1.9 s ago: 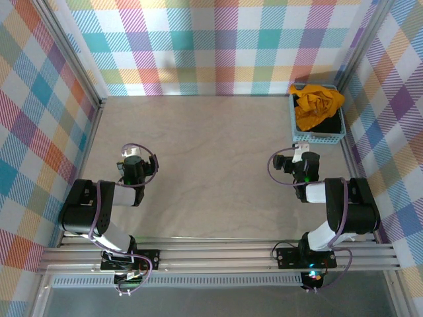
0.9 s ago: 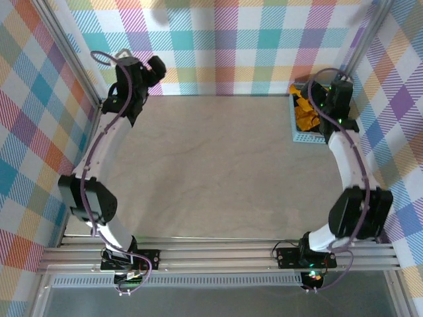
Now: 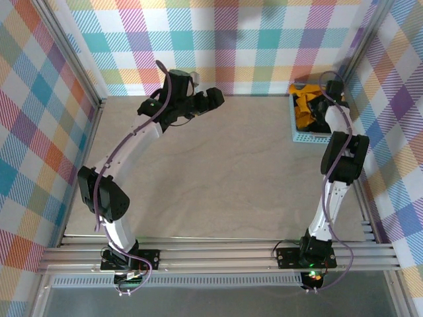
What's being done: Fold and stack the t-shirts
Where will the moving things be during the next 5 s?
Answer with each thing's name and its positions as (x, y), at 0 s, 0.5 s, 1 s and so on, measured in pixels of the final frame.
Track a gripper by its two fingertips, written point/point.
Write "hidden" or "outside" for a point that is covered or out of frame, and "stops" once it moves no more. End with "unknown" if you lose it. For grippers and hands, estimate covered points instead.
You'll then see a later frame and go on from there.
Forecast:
orange t-shirt: (315, 106) (300, 87) (247, 82) (225, 116) (204, 149) (204, 149) (204, 149) (212, 145) (214, 139) (206, 138) (198, 137)
robot's left gripper: (203, 107)/(221, 99) (202, 111)/(219, 102) (175, 118)/(196, 109) (132, 127)/(155, 114) (152, 153)/(168, 143) (190, 143)/(203, 133) (198, 148)/(207, 142) (199, 135)/(199, 135) (154, 119)/(154, 119) (131, 80)/(132, 79) (142, 105)/(153, 93)
robot's right gripper: (312, 108)/(312, 109) (297, 55)/(297, 56) (216, 30)/(217, 30) (182, 120)/(196, 121) (251, 128)/(261, 135) (254, 138)/(263, 145) (256, 137)/(262, 142) (262, 132)/(262, 132) (268, 113)/(268, 113) (275, 87)/(275, 87) (258, 89)/(267, 95)

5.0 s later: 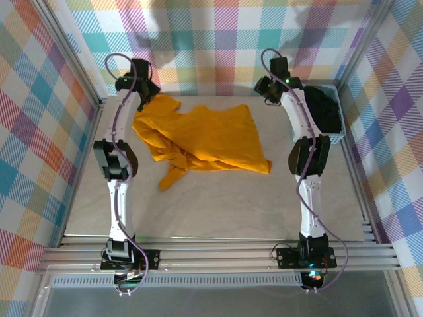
orange t-shirt: (198, 137) (199, 137) (199, 137) (198, 138) (195, 139) (189, 138) (187, 135) stops
robot's left gripper: (142, 104)/(153, 92) (168, 167)/(183, 160) (177, 164)/(178, 164) (169, 161)/(170, 161) (151, 166)/(152, 166) (129, 169)/(130, 169) (122, 168)/(132, 163) (146, 180)/(155, 174) (155, 180)/(163, 174) (155, 179)/(163, 173) (164, 167)/(174, 158)
robot's right gripper: (258, 88)/(267, 94) (257, 138)/(267, 146) (260, 151)/(269, 156) (259, 151)/(264, 154) (263, 148)/(263, 148) (265, 116)/(265, 116) (257, 109)/(261, 113) (263, 127)/(268, 131) (255, 131)/(258, 132) (256, 137)/(256, 137) (251, 130)/(261, 132)

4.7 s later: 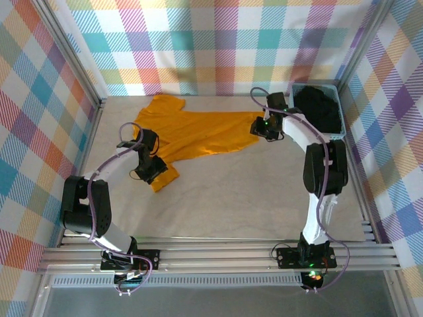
orange t-shirt: (187, 135) (187, 135) (188, 135) (191, 139) (195, 141) (196, 140) (196, 139) (196, 139) (198, 140) stops
robot's left gripper: (156, 179)/(163, 173) (171, 157)/(180, 148) (173, 158)/(181, 149) (173, 157)/(182, 149) (173, 160)/(182, 151) (173, 160)/(182, 152) (173, 161)/(181, 153) (172, 160)/(181, 152) (172, 160)/(181, 151) (169, 160)/(178, 152) (151, 183)/(162, 174)
robot's right gripper: (254, 132)/(260, 134) (250, 128)/(259, 130) (251, 136)/(254, 136) (255, 133)/(255, 133) (255, 145)/(257, 145) (253, 140)/(259, 142) (260, 145)/(267, 148) (257, 148)/(263, 149) (255, 153)/(263, 153) (260, 155)/(260, 155) (270, 160)/(270, 160)

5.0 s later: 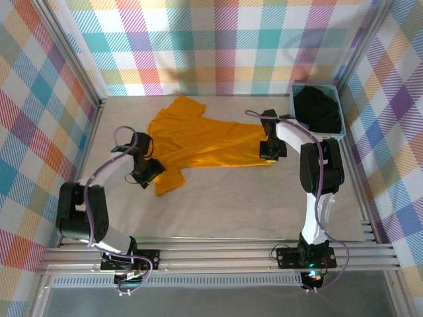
orange t-shirt: (200, 142) (200, 142) (200, 142) (200, 142) (201, 135) (201, 129) (202, 122) (196, 117) (191, 113) (196, 97) (203, 90)
robot's left gripper: (151, 182)/(162, 173) (160, 188)/(169, 185) (161, 191)/(169, 190) (157, 191)/(161, 191) (152, 191)/(158, 191) (158, 166)/(159, 166) (125, 86)/(125, 86) (66, 41)/(66, 41) (102, 21)/(102, 21) (95, 12)/(95, 12) (138, 127)/(139, 126)
robot's right gripper: (270, 160)/(270, 160) (269, 161)/(269, 161) (268, 159)/(269, 159) (268, 158)/(268, 158) (267, 159)/(268, 159) (262, 154)/(262, 154) (259, 94)/(259, 94) (291, 76)/(291, 76) (269, 50)/(269, 50) (285, 27)/(285, 28) (284, 107)/(285, 108)

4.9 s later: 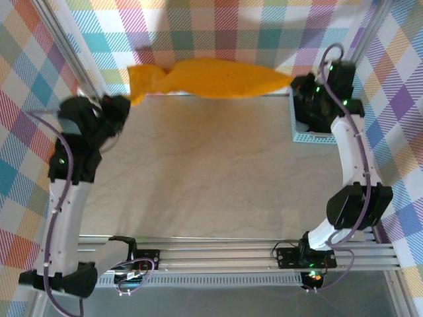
orange t-shirt: (205, 79) (198, 131) (197, 138) (196, 146) (196, 157) (196, 157) (196, 157) (197, 156) (204, 152) stops
robot's left gripper: (129, 98)/(129, 97) (144, 162)/(150, 150) (145, 142)/(148, 138) (147, 186)/(149, 181) (146, 178)/(150, 172) (145, 190)/(147, 187) (142, 219)/(148, 214) (140, 176)/(145, 169) (150, 164)/(156, 158) (153, 204)/(163, 199) (155, 226)/(164, 219)
robot's right gripper: (290, 83)/(291, 83) (279, 151)/(286, 158) (248, 144)/(254, 148) (255, 163)/(261, 167) (260, 167)/(268, 171) (262, 160)/(269, 164) (258, 162)/(264, 166) (250, 149)/(255, 151) (260, 148)/(266, 152) (265, 147)/(274, 152) (264, 174)/(274, 180)

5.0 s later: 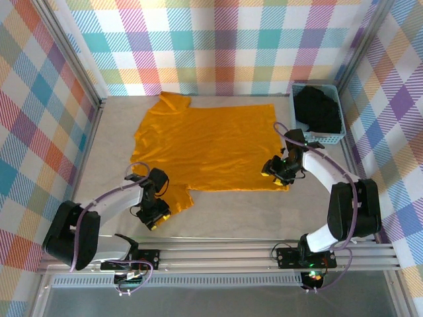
orange t-shirt: (204, 152) (204, 152) (204, 152) (204, 152) (204, 151) (204, 147) (204, 142) (204, 140) stops
robot's left gripper: (155, 226)/(164, 219) (160, 217)/(160, 216) (156, 215)/(156, 215) (155, 215)/(156, 215) (151, 220)/(151, 220) (157, 176)/(157, 175) (159, 134)/(159, 134) (159, 130)/(159, 130) (152, 132)/(152, 132) (152, 131)/(152, 131) (141, 137)/(152, 130)
robot's right gripper: (264, 174)/(274, 180) (277, 177)/(284, 184) (283, 181)/(289, 188) (284, 187)/(288, 192) (286, 190)/(286, 190) (283, 173)/(284, 173) (280, 155)/(280, 156) (280, 153)/(280, 153) (284, 154)/(284, 154) (283, 151)/(283, 151) (278, 142)/(284, 147)

